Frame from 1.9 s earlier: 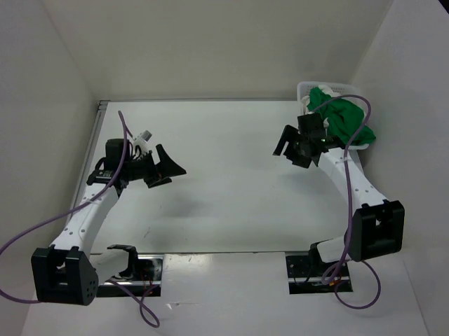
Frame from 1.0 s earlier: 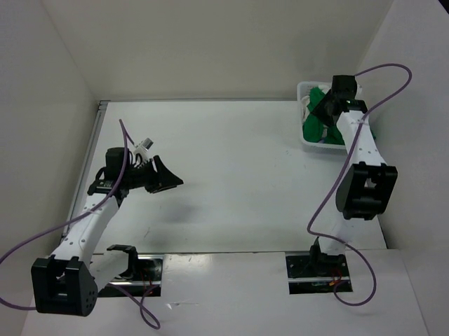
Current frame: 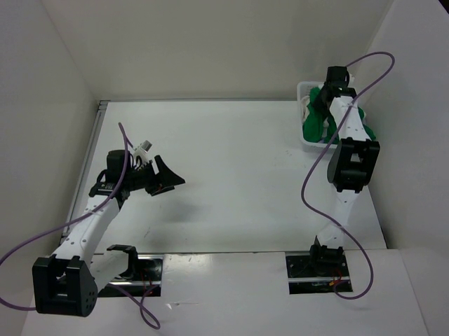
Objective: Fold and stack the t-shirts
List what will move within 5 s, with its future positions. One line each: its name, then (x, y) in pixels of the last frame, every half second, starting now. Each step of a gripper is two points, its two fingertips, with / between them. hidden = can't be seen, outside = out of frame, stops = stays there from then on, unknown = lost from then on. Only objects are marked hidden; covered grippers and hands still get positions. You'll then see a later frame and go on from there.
green t-shirt: (337, 119) (337, 119) (318, 125) (275, 138) (232, 151) (214, 162) (215, 172) (215, 174) (213, 170) stops
robot's left gripper: (175, 186)/(184, 180) (174, 186)/(184, 180) (174, 186)/(184, 181) (175, 177)/(184, 171) (161, 163)/(170, 154) (151, 174)/(162, 164) (146, 194)/(158, 182) (151, 193)/(155, 188) (153, 154)/(153, 154) (143, 167)/(152, 157) (156, 211)/(163, 203)
robot's right gripper: (316, 107)/(321, 111) (310, 106)/(320, 111) (316, 111)/(316, 111) (327, 40)/(327, 40) (267, 41)/(267, 41) (271, 151)/(278, 157) (256, 184)/(262, 186) (230, 209)/(239, 212) (233, 202)/(233, 202) (262, 180)/(262, 180) (262, 201)/(262, 201)

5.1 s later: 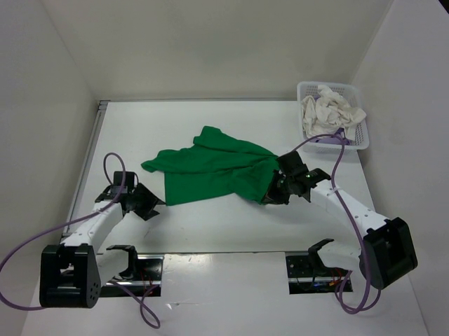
green t-shirt: (213, 167) (213, 167) (213, 167) (213, 170) (213, 174) (214, 175) (215, 175) (213, 174) (206, 162) (213, 122) (215, 123)
robot's left gripper: (159, 212)/(165, 204) (167, 210)/(170, 204) (167, 207)/(169, 201) (160, 199)/(160, 199) (135, 172)/(135, 172) (142, 177)/(142, 177) (146, 177)/(146, 177) (147, 180)/(147, 180) (153, 174)/(153, 174) (111, 75)/(111, 75) (97, 66)/(97, 66)
robot's right gripper: (262, 201)/(262, 201) (261, 201)/(261, 201) (260, 202)/(260, 202) (259, 203)/(259, 203) (251, 231)/(251, 231) (252, 240)/(261, 244) (249, 238)/(255, 243) (249, 235)/(252, 237) (246, 206)/(246, 206) (288, 75)/(288, 75) (316, 49)/(316, 49)

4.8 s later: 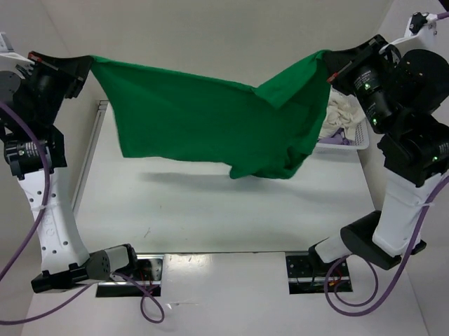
green t-shirt: (217, 118) (209, 133) (204, 81) (208, 122) (209, 156) (209, 160) (208, 157) stops
robot's left gripper: (90, 56)/(90, 56) (119, 92)/(119, 92) (89, 50)/(89, 50) (123, 142)/(123, 142) (130, 179)/(130, 179) (131, 182)/(131, 182) (131, 180)/(131, 180) (126, 183)/(131, 174) (134, 202)/(138, 196) (135, 198)/(136, 197) (135, 196)/(135, 196)
robot's right gripper: (322, 52)/(322, 52) (280, 67)/(280, 67) (310, 12)/(310, 12) (285, 163)/(285, 163) (288, 189)/(288, 189) (282, 176)/(282, 176) (277, 151)/(277, 151) (270, 144)/(272, 146) (280, 172)/(281, 172) (277, 173)/(282, 176) (278, 170)/(278, 170)

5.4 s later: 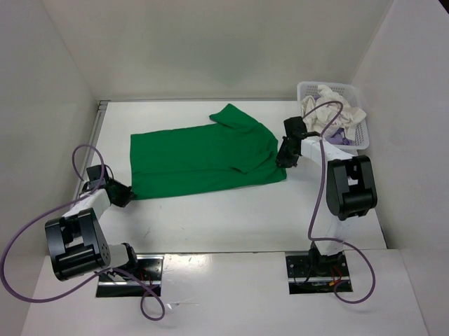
green t-shirt: (208, 156) (208, 156) (208, 156) (215, 159) stops
robot's left gripper: (134, 195)/(134, 195) (132, 192)/(132, 192) (134, 194)/(134, 194) (134, 192)/(134, 192) (132, 197)/(136, 189) (170, 173)/(171, 172) (179, 176)/(180, 176) (177, 183)/(178, 182) (177, 183)/(178, 182) (174, 179)/(175, 178) (178, 179)/(179, 178)
robot's right gripper: (278, 165)/(280, 165) (281, 168)/(287, 171) (280, 178)/(285, 181) (289, 188)/(289, 188) (285, 189)/(293, 196) (253, 180)/(257, 182) (246, 183)/(252, 186) (246, 179)/(246, 179) (240, 165)/(240, 165) (242, 160)/(247, 161) (247, 168)/(247, 168)

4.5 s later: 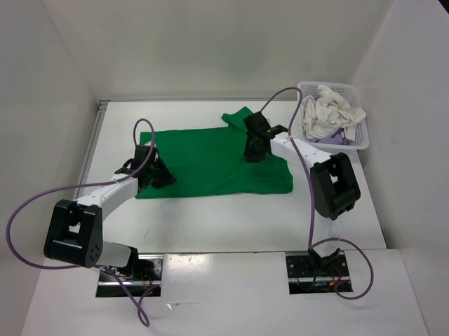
green t-shirt: (215, 158) (216, 160) (216, 162) (220, 173) (220, 177) stops
robot's left gripper: (174, 180)/(175, 180) (178, 180)/(180, 180) (174, 193)/(175, 192) (175, 214)/(177, 212) (155, 156)/(161, 149) (138, 147)/(145, 140) (145, 146)/(149, 143) stops
robot's right gripper: (248, 161)/(248, 161) (249, 174)/(249, 174) (255, 188)/(255, 188) (259, 206)/(259, 206) (252, 171)/(252, 171) (247, 173)/(247, 173) (241, 167)/(243, 168) (249, 130)/(258, 133) (254, 115)/(263, 117) (251, 120)/(258, 121) (254, 122)/(254, 122)

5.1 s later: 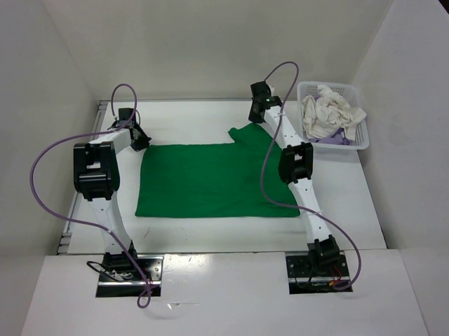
green t-shirt: (220, 177) (220, 178) (219, 186) (219, 190) stops
robot's left gripper: (148, 146)/(148, 146) (144, 145)/(144, 145) (138, 150)/(138, 150) (138, 166)/(138, 166) (129, 162)/(131, 161) (162, 171)/(164, 170) (165, 176)/(167, 174) (165, 174)/(167, 172) (166, 172)/(168, 171) (172, 171)/(175, 170) (190, 170)/(194, 169)
robot's right gripper: (254, 122)/(254, 122) (276, 131)/(276, 131) (287, 157)/(287, 157) (283, 185)/(283, 185) (288, 193)/(289, 194) (257, 176)/(262, 177) (249, 176)/(253, 176) (244, 189)/(244, 189) (240, 193)/(242, 193) (246, 201)/(246, 201) (247, 199)/(250, 199)

